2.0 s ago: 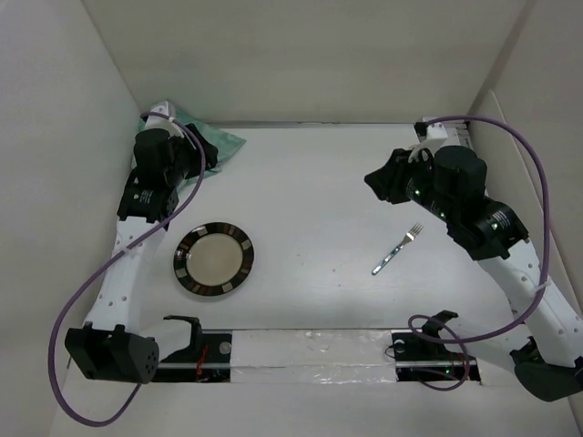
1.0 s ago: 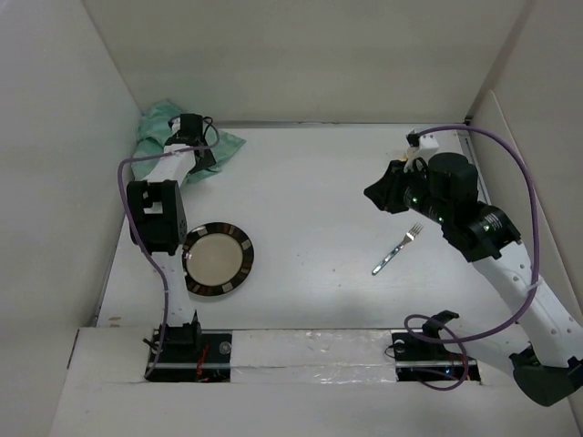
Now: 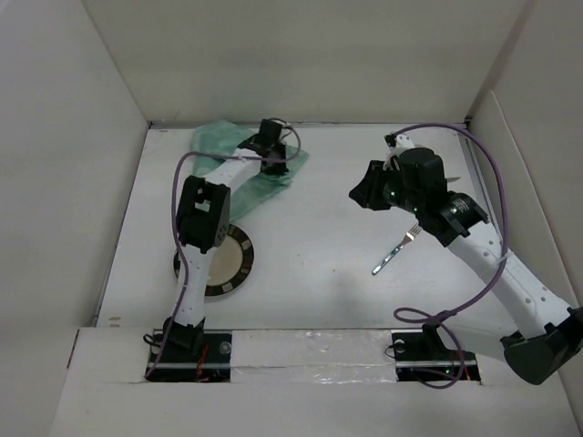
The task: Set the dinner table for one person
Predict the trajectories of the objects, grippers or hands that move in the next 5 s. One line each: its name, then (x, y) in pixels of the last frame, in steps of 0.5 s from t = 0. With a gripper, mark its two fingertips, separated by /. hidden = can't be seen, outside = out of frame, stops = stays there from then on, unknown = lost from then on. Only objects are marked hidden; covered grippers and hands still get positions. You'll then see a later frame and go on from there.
green cloth placemat: (241, 167) (281, 176) (298, 179) (298, 179) (298, 179) (298, 179) (298, 179) (298, 179) (302, 175) (303, 160) (318, 163)
dark-rimmed plate: (214, 259) (214, 259) (214, 259) (214, 259) (191, 263) (176, 265) stops
robot's left gripper: (282, 173)/(285, 173) (283, 176)/(303, 179) (256, 212)/(271, 207) (269, 244)/(283, 239) (233, 247)/(250, 237) (243, 240)/(257, 225) (249, 239)/(257, 221) (249, 229)/(252, 220) (244, 204)/(245, 202) (208, 107)/(210, 105) (199, 99)/(201, 98)
robot's right gripper: (349, 193)/(354, 193) (365, 198)/(365, 198) (354, 204)/(367, 212) (353, 195)/(365, 204) (353, 194)/(362, 204) (358, 195)/(365, 204) (359, 195)/(364, 203) (359, 196)/(362, 200) (365, 196)/(365, 196) (427, 112)/(427, 112) (435, 91)/(435, 91)

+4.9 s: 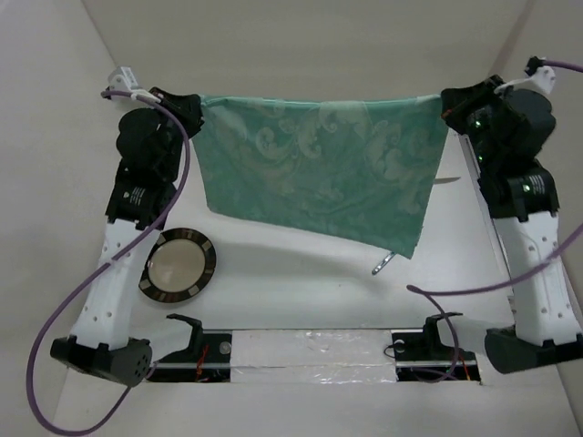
green cloth placemat: (321, 167) (297, 138) (296, 134) (301, 192) (301, 189) (308, 137) (296, 166) (288, 105) (291, 175) (295, 186) (298, 193)
robot's left gripper: (194, 96)/(196, 95) (202, 85)/(205, 83) (199, 172)/(201, 170) (212, 225)/(213, 224) (203, 193)/(205, 192) (161, 83)/(163, 82) (188, 104)/(190, 103) (182, 99)/(184, 97) (209, 207)/(211, 205) (211, 218)/(212, 217) (213, 234)/(214, 232)
robot's right gripper: (446, 89)/(446, 89) (395, 77)/(395, 77) (385, 164)/(385, 164) (386, 225)/(386, 225) (391, 181)/(391, 181) (455, 82)/(455, 82) (399, 90)/(399, 90) (398, 79)/(398, 79) (375, 195)/(375, 195) (381, 215)/(381, 215) (388, 226)/(388, 226)

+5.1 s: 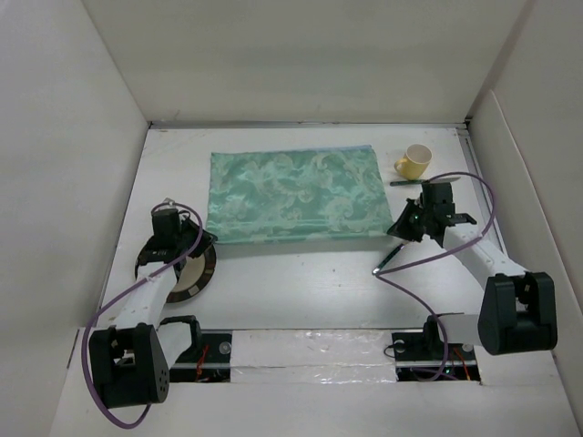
dark-rimmed plate: (176, 265) (176, 265) (176, 265) (176, 265) (171, 267) (154, 273) (180, 258) (199, 241) (202, 252) stops
robot's left gripper: (213, 238)/(214, 236) (211, 247)/(217, 241) (194, 166)/(197, 163) (206, 132)/(209, 130) (244, 159)/(251, 157) (230, 142)/(238, 141) (210, 135)/(220, 132) (209, 154)/(219, 152) (210, 161)/(220, 159) (218, 167)/(228, 164) (219, 170)/(229, 167)
robot's right gripper: (389, 231)/(389, 231) (390, 239)/(397, 242) (368, 201)/(368, 201) (238, 264)/(254, 261) (190, 284)/(203, 283) (188, 278)/(188, 278) (203, 226)/(203, 226) (230, 230)/(230, 230) (229, 246)/(238, 249) (230, 245)/(236, 247) (234, 236)/(241, 238)

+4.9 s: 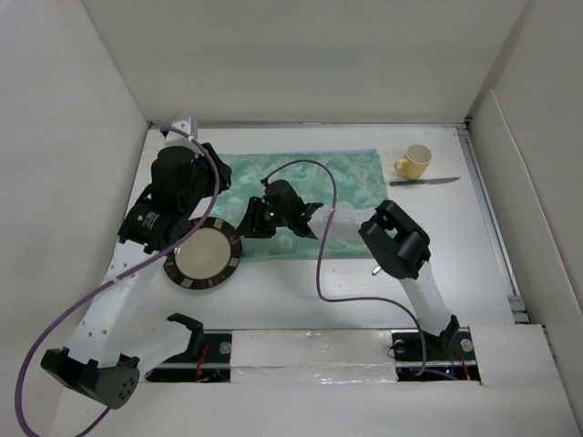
dark-rimmed plate: (202, 253) (201, 253) (201, 243) (278, 176) (296, 198) (297, 204) stops
yellow mug: (414, 161) (414, 161) (414, 161) (414, 161) (414, 161) (414, 161) (414, 161) (414, 161) (414, 159) (406, 151) (367, 139)
robot's left gripper: (219, 170)/(229, 167) (221, 173)/(231, 171) (209, 152)/(221, 149) (227, 153)/(240, 150) (249, 171)/(259, 170) (250, 175)/(260, 174) (250, 179)/(259, 178) (290, 159)/(295, 160) (306, 184)/(318, 189) (295, 185)/(308, 189) (291, 189)/(304, 192)
robot's right gripper: (235, 234)/(243, 236) (232, 248)/(232, 249) (232, 237)/(232, 237) (308, 181)/(308, 181) (322, 201)/(322, 201) (322, 205)/(325, 208) (333, 210)/(347, 218) (431, 143)/(438, 149) (429, 165)/(430, 166) (419, 144)/(419, 144) (380, 149)/(380, 149)

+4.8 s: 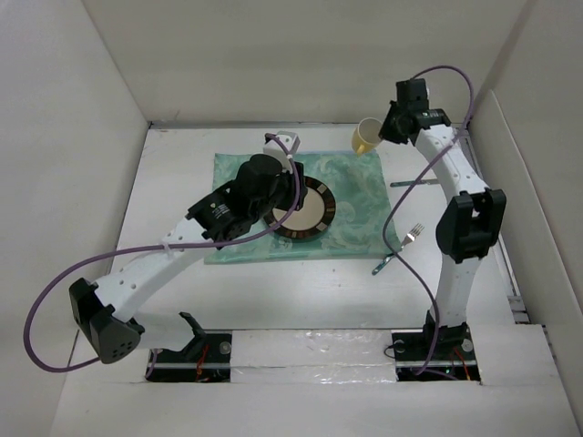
yellow mug: (367, 136) (366, 147) (365, 158) stops
green-handled knife: (424, 181) (424, 181) (424, 181) (424, 181) (424, 181) (424, 181) (428, 184) (432, 188) (425, 155) (369, 188) (351, 205)
robot's left gripper: (293, 186)/(306, 189) (290, 192)/(303, 195) (290, 193)/(303, 196) (294, 195)/(307, 198) (294, 198)/(307, 202) (293, 195)/(306, 200) (292, 195)/(304, 199) (291, 200)/(303, 204) (289, 185)/(302, 188) (244, 175)/(258, 173) (253, 188)/(267, 185)
robot's right gripper: (385, 136)/(385, 136) (379, 159)/(379, 159) (375, 146)/(387, 151) (429, 171)/(434, 175) (417, 167)/(427, 176) (412, 179)/(421, 186) (414, 187)/(417, 189) (426, 196)/(426, 196) (416, 132)/(416, 132) (354, 203)/(354, 203) (352, 216)/(352, 216)

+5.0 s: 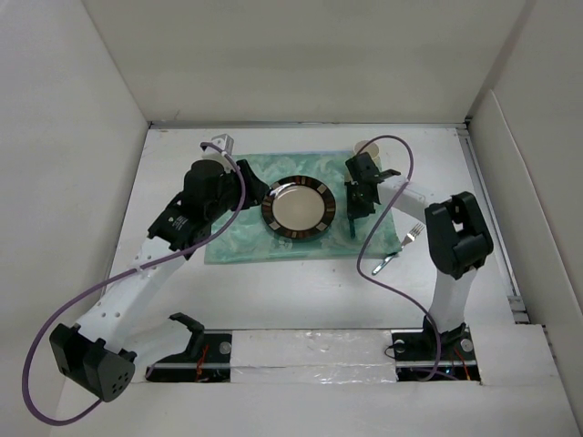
green-handled fork: (398, 249) (398, 249) (398, 249) (398, 249) hidden (401, 253) (342, 176) (250, 202) (248, 211) (246, 218) (246, 218)
robot's left gripper: (254, 188)/(267, 186) (274, 192)/(287, 192) (358, 249)/(368, 258) (373, 257)/(386, 269) (383, 256)/(396, 268) (393, 255)/(396, 258) (392, 216)/(397, 219) (249, 202)/(253, 202) (248, 215)/(252, 215) (244, 220)/(248, 219) (230, 209)/(249, 208)
robot's right gripper: (353, 217)/(353, 217) (343, 211)/(359, 212) (408, 156)/(408, 156) (422, 149)/(423, 149) (416, 146)/(418, 147) (426, 129)/(428, 130) (448, 90)/(450, 91) (377, 153)/(378, 153) (372, 175)/(380, 177) (373, 179)/(381, 181) (377, 180)/(377, 180)

